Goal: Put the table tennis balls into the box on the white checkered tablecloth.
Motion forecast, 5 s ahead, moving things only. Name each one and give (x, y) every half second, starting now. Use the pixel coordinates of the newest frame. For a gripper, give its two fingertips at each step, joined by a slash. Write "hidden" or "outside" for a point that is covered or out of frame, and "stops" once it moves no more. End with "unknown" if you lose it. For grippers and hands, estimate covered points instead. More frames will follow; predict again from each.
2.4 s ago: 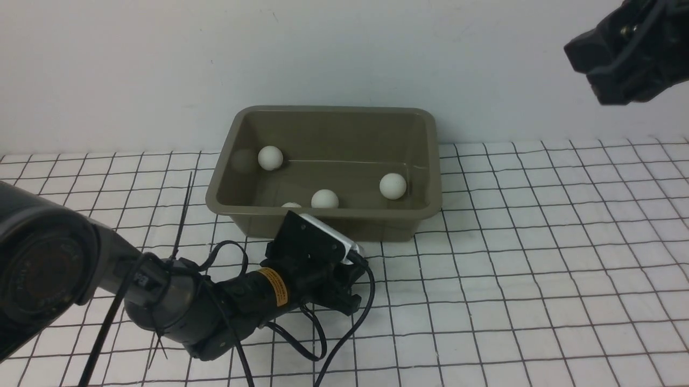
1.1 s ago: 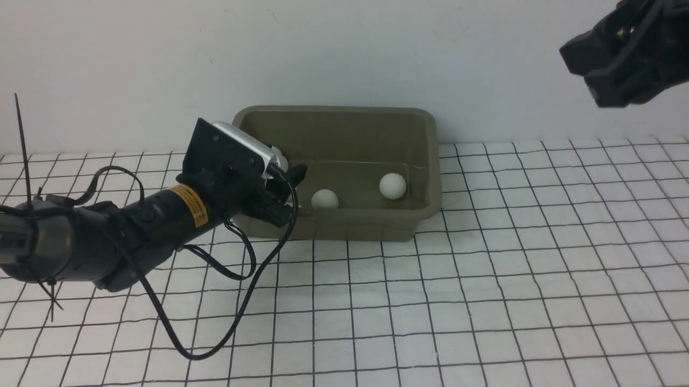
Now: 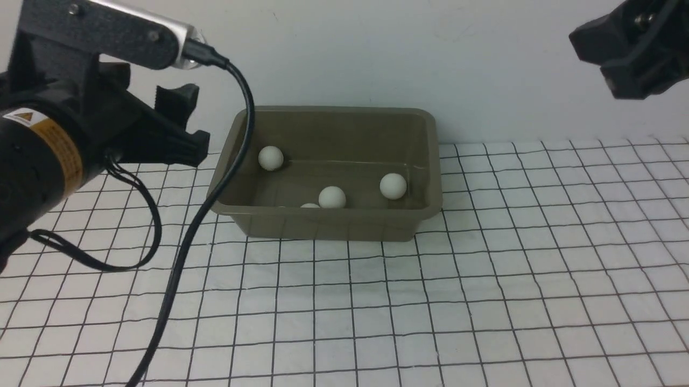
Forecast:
robot's left gripper: (128, 75)/(185, 96) (142, 72)/(198, 95) (147, 68)/(202, 93) (152, 67)/(207, 92) (162, 66)/(217, 90) (243, 60)/(291, 98) (326, 109)/(363, 160) (246, 30)/(298, 63) (173, 152)/(221, 185) (18, 182)/(81, 220) outside/(57, 341)
robot's right gripper: (654, 5)/outside outside outside outside (688, 375)/outside stops

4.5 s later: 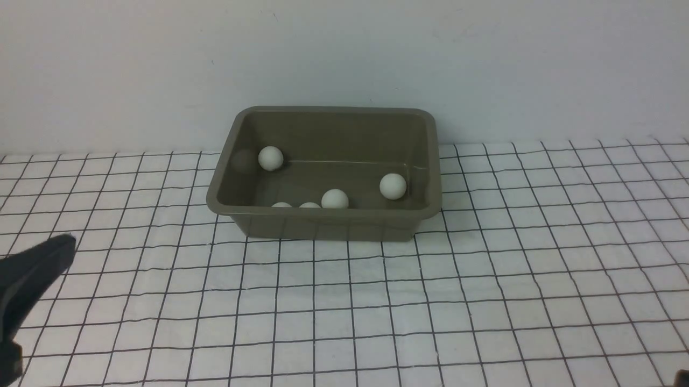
robot's left gripper: (18, 182)/(81, 220) outside/(57, 341) outside outside stops
robot's right gripper: (686, 376)/outside (686, 376)/outside (686, 375)/outside (686, 375)/outside (686, 375)/outside (686, 375)/outside outside outside outside stops

